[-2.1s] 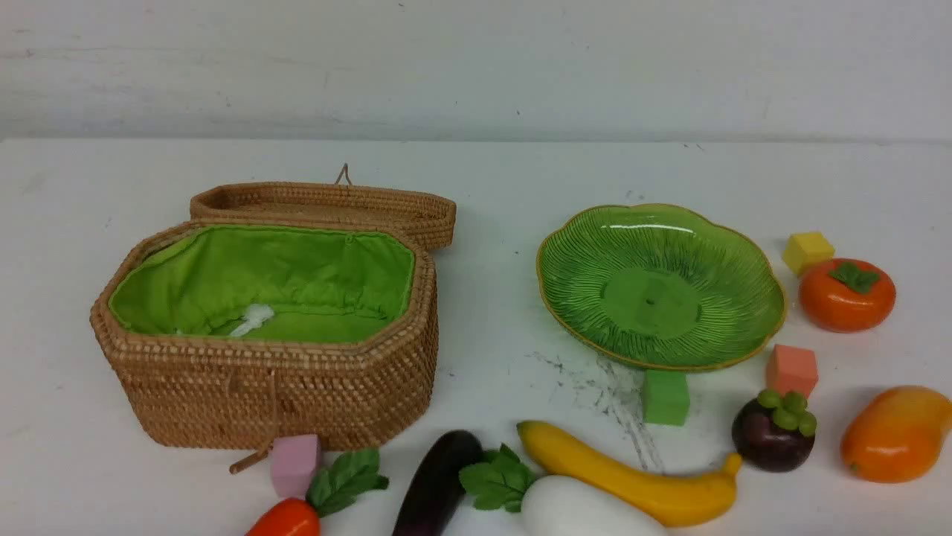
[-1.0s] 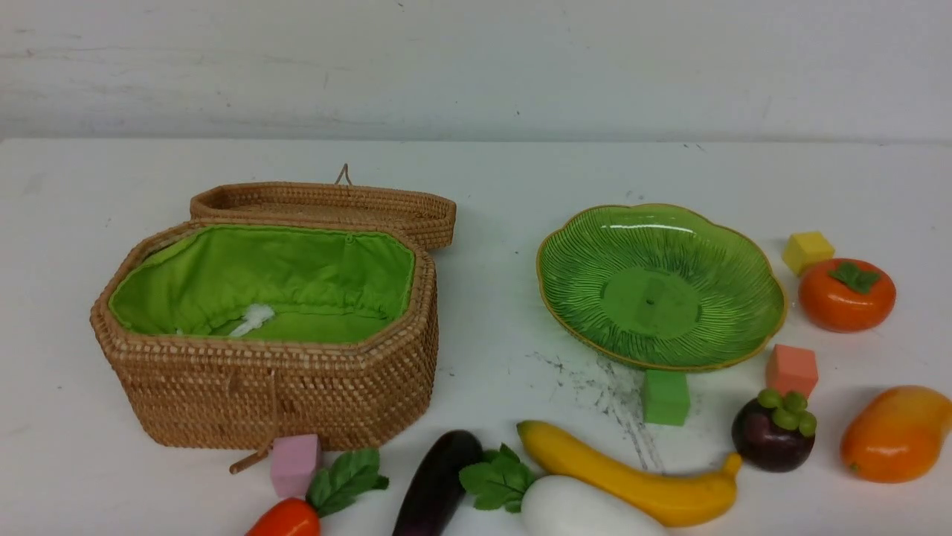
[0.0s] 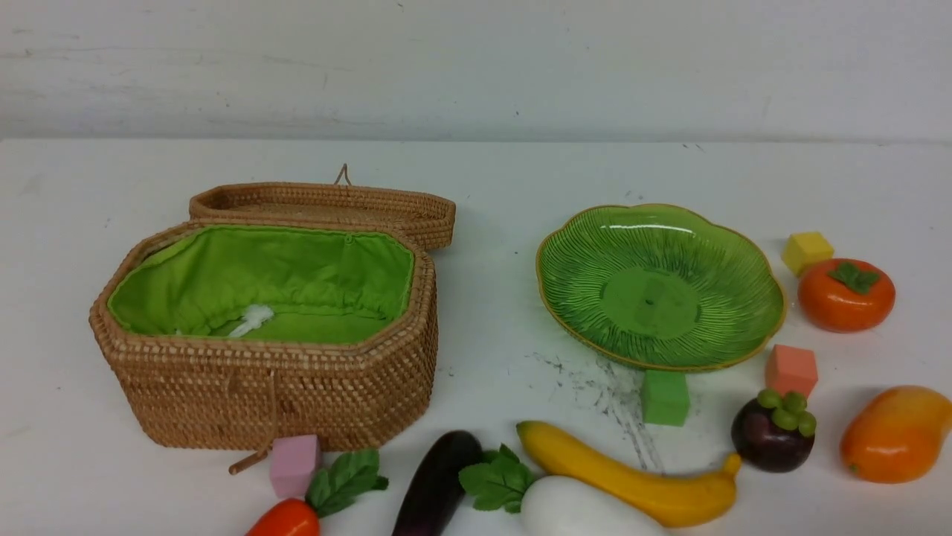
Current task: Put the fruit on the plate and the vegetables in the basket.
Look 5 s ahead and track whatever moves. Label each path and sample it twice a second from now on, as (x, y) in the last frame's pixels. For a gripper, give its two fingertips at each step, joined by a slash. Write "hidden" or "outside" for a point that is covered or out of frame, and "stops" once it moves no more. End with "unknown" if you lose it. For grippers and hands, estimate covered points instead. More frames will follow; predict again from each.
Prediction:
orange mango: (897, 433) (897, 433) (897, 433) (897, 433) (897, 433) (894, 432) (854, 256) (712, 213) (712, 276) stops
robot's right gripper: outside outside outside outside (881, 361)/(951, 425) (862, 408)/(927, 460) (818, 226)/(872, 267) (649, 200)/(704, 210) (675, 267)/(739, 275) (816, 219)/(884, 239) (863, 272)/(917, 305)

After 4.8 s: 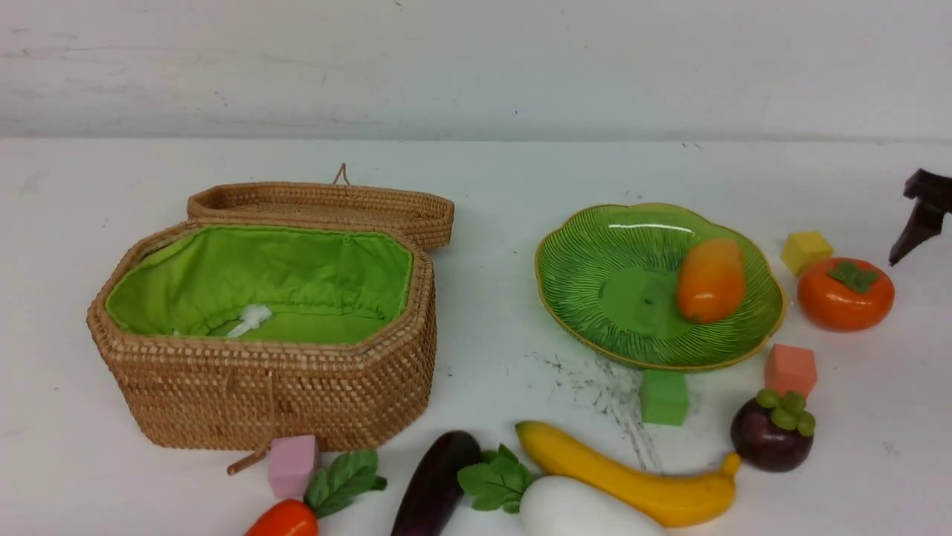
orange persimmon: (846, 295) (851, 300) (848, 279) (777, 188) (598, 238) (627, 286) stops
yellow banana: (628, 479) (628, 479) (628, 479) (628, 479) (628, 479) (628, 479) (628, 479) (628, 479) (628, 479) (630, 470) (620, 411)
robot's right gripper: (891, 259)/outside (837, 272)/(882, 306) (871, 260)/(909, 283) (766, 155)/(804, 177) (596, 228)/(631, 241) (624, 248)/(683, 264) (742, 148)/(805, 153) (759, 376)/(779, 334) (744, 501)/(718, 434) outside/(692, 496) (696, 510)/(688, 475)

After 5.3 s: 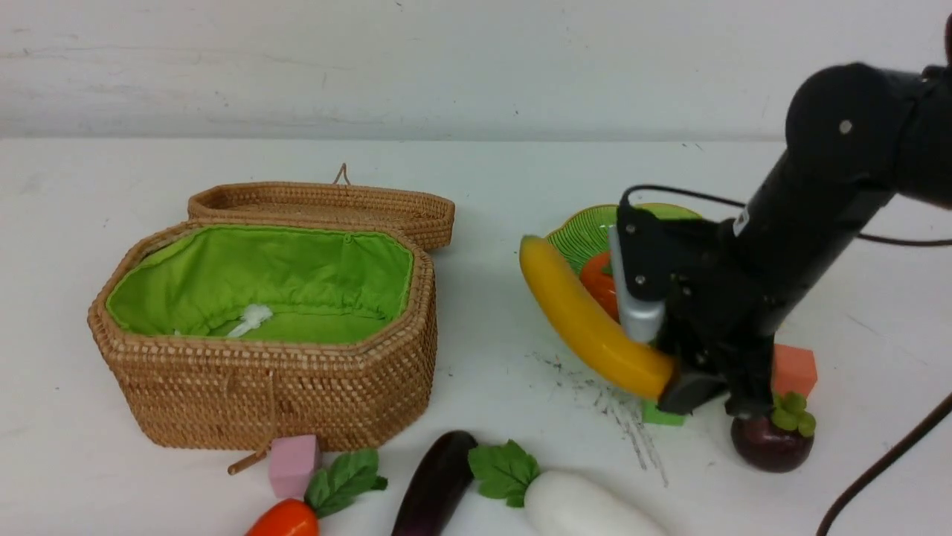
orange persimmon: (623, 286) (622, 287) (629, 284) (638, 280) stops
yellow banana: (601, 332) (628, 281) (600, 278) (597, 292) (603, 304) (609, 315) stops
dark purple mangosteen: (773, 432) (773, 432) (773, 432) (773, 432) (773, 432) (773, 432) (773, 432) (773, 432) (772, 433) (769, 434) (765, 354)
robot's right gripper: (664, 410)/(656, 374) (689, 332)/(690, 303) (612, 337)/(621, 316) (608, 347)/(621, 328) (603, 353)/(627, 320) (613, 311)/(648, 287) (783, 214)/(840, 210) (823, 337)/(891, 351) (760, 386)/(823, 401) (725, 439)/(792, 447) (729, 382)/(793, 388)

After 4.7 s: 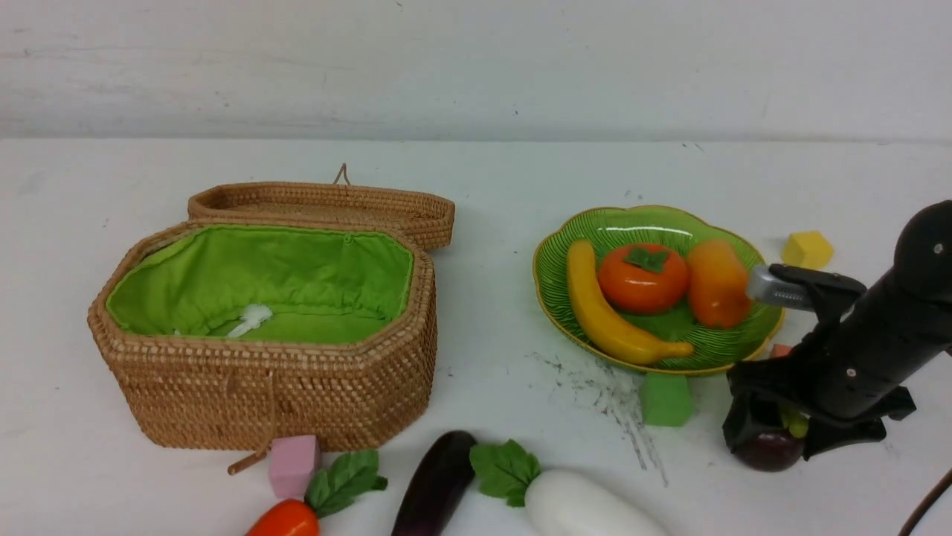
dark purple mangosteen: (769, 435) (763, 301) (720, 278) (708, 284) (700, 292) (702, 310) (704, 320) (704, 320) hidden hidden (704, 320)
white radish with green leaves: (579, 506) (579, 506) (579, 506) (579, 506) (579, 506) (579, 506) (579, 506) (579, 506) (579, 506) (579, 506) (525, 359)
robot's right gripper: (726, 439)/(791, 446) (724, 307)/(787, 312) (682, 281)/(737, 286) (664, 294)/(716, 300) (659, 295)/(719, 301) (676, 260)/(730, 264) (701, 277)/(748, 265) (605, 492)/(632, 426) outside/(603, 480) outside/(612, 521) (531, 427)/(556, 368)

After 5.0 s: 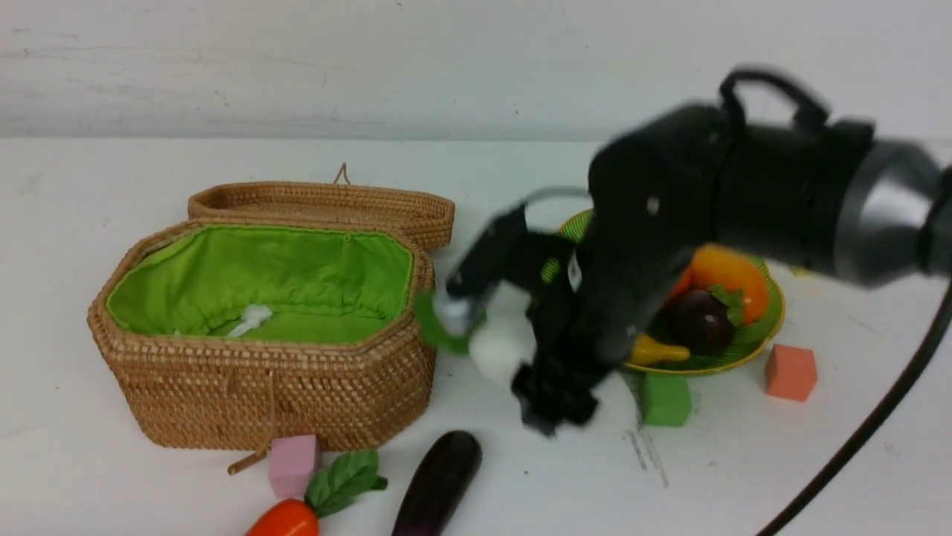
white radish with green leaves: (525, 359) (300, 141) (262, 236) (272, 293) (278, 328) stops
robot's right gripper: (531, 427)/(556, 368) (299, 225)/(332, 168) (270, 305)/(293, 251) (282, 295)/(309, 232) (533, 117)/(542, 107) (820, 113)/(820, 113) outside outside outside outside outside

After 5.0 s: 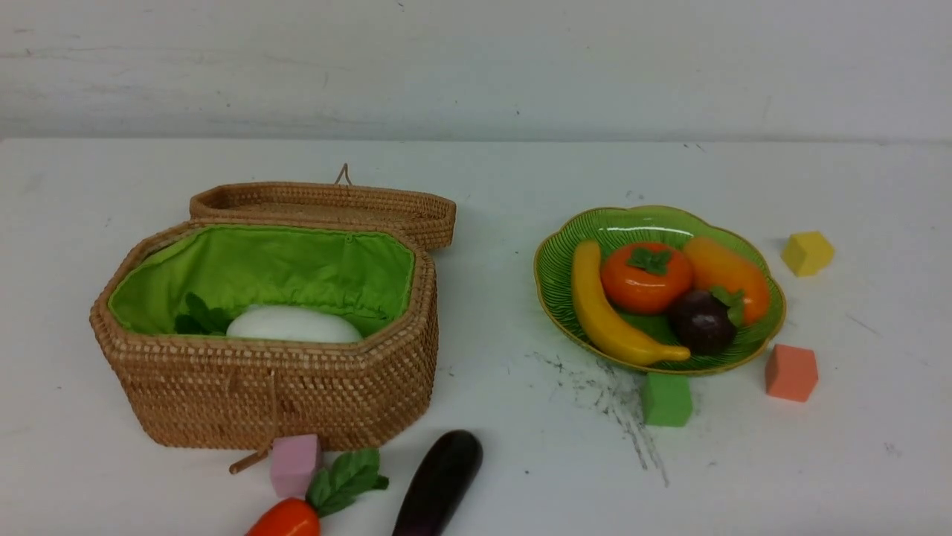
orange carrot with green leaves: (289, 523) (289, 523) (289, 523) (289, 523) (289, 523) (289, 523) (289, 524) (272, 501) (190, 363) (213, 287) (268, 266)
robot's left gripper: outside outside outside outside outside/(12, 457) outside outside outside (166, 434)/(194, 487) (203, 218)/(219, 270) (301, 250)/(307, 296)

